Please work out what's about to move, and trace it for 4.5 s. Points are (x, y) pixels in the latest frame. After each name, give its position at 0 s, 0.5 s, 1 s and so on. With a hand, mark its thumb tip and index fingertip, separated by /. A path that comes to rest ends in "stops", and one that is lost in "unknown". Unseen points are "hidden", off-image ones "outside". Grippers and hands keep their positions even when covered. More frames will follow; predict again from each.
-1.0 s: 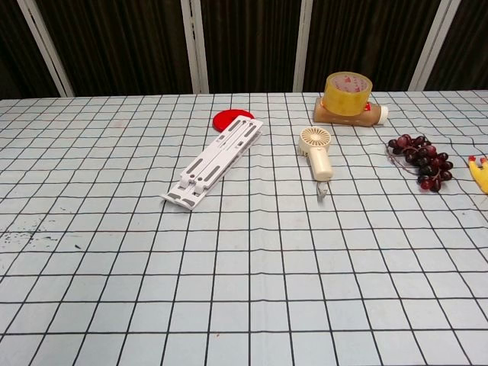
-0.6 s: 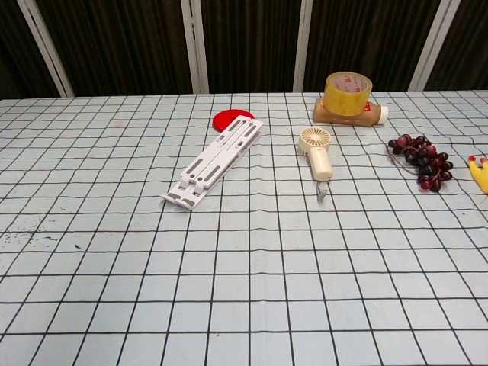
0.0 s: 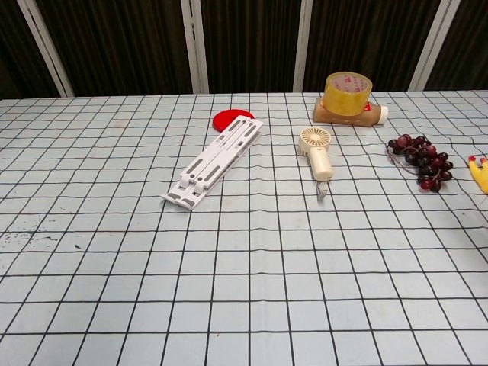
right robot hand: outside (372, 165)/(339, 127) (345, 173)/(320, 139) (342, 176)/(322, 144) (342, 178)/(323, 146) (341, 181)/(321, 147) (341, 185)/(320, 149) (335, 160)/(314, 123) (399, 139)/(367, 95) (478, 149)/(435, 98)

